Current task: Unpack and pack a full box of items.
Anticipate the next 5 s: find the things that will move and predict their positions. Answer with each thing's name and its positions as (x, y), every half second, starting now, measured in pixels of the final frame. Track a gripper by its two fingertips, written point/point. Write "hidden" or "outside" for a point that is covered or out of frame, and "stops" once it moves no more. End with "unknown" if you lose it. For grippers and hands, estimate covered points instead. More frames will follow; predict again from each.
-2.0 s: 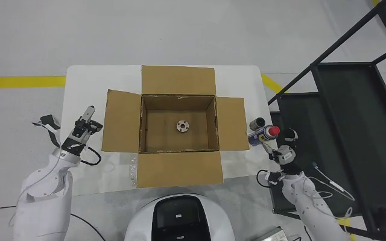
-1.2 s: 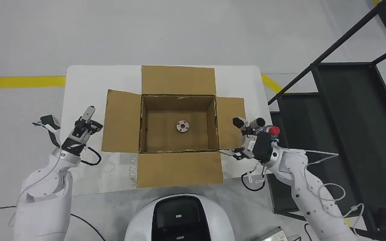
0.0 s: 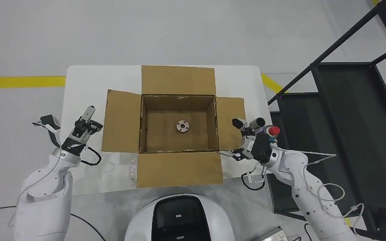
round metal flange: (183, 126) (183, 126) (183, 126) hidden hidden hidden (183, 126) (183, 126) (180, 125) (172, 124) (171, 124)
robot's right gripper: (217, 155)/(232, 119) (187, 151)/(194, 113) (186, 150)/(194, 112) (169, 140)/(173, 107) (170, 138)/(175, 106) (177, 139)/(184, 110) (178, 141)/(185, 114) (178, 139)/(184, 117) (176, 129)/(178, 119) (167, 129)/(168, 118) (167, 130)/(168, 119)

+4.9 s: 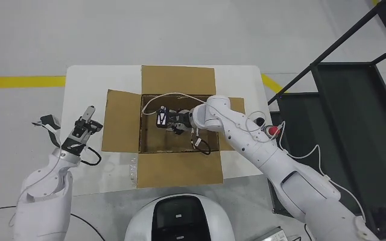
round metal flange: (171, 124) (171, 124) (171, 124) (200, 127) (211, 129) (218, 131) (250, 151) (257, 160) (253, 163) (250, 162) (249, 162)
robot's right gripper: (167, 130)/(168, 119) (167, 130)/(168, 119) (166, 131)/(167, 119) (193, 135)/(195, 122) (204, 138)/(207, 125) (211, 140)/(215, 127) (242, 158)/(247, 147) (250, 166)/(256, 157) (247, 168)/(252, 160) (245, 165)/(251, 158) (241, 168)/(254, 153)

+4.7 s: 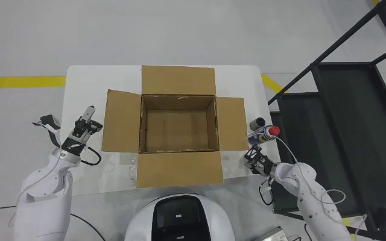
round metal flange: (249, 162) (249, 162) (249, 163) (249, 163) (249, 163) (248, 163) (250, 160) (255, 156) (247, 147) (228, 137) (200, 124)
robot's right gripper: (244, 164)/(250, 157) (240, 174)/(257, 152) (242, 182)/(257, 157) (239, 181)/(253, 158) (239, 177)/(254, 155) (239, 173)/(252, 156) (244, 162)/(250, 155) (244, 159)/(250, 151) (249, 157)/(255, 147) (220, 145)/(224, 133) (196, 131)/(198, 120)

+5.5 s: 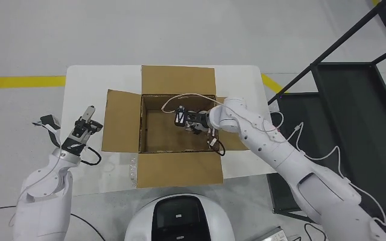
robot's right gripper: (187, 130)/(188, 120) (187, 128)/(189, 118) (185, 134)/(190, 111) (186, 141)/(192, 108) (216, 139)/(231, 101) (249, 139)/(271, 109) (250, 134)/(274, 105) (266, 134)/(294, 117) (259, 143)/(284, 127) (255, 145)/(278, 131) (249, 142)/(270, 129)

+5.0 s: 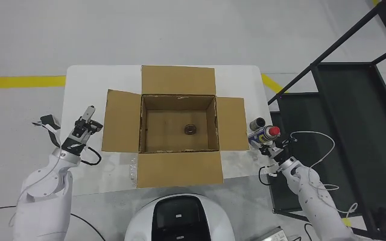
blue WD-40 spray can with red cap: (264, 136) (264, 130) (264, 125) (244, 122) (203, 120) (191, 111) (184, 113) (175, 119) stops
robot's right gripper: (249, 142)/(270, 129) (253, 134)/(262, 128) (263, 129)/(274, 120) (232, 128)/(242, 112) (195, 130)/(201, 114) (189, 121)/(195, 104) (185, 135)/(196, 102) (200, 148)/(208, 111) (249, 129)/(265, 102) (255, 126)/(275, 110) (252, 126)/(272, 114)

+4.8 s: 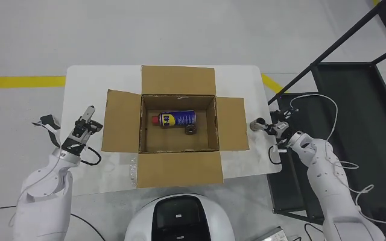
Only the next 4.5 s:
gray metal cylinder: (257, 124) (257, 124) (257, 124) (260, 118) (258, 109) (238, 109) (217, 117) (206, 119) (179, 124) (169, 127)
robot's right gripper: (254, 125)/(274, 112) (250, 127)/(271, 115) (248, 126)/(267, 117) (251, 121)/(257, 117) (259, 107)/(266, 101) (222, 119)/(227, 108) (208, 126)/(212, 114) (203, 129)/(207, 117) (173, 134)/(173, 123) (168, 140)/(168, 130)

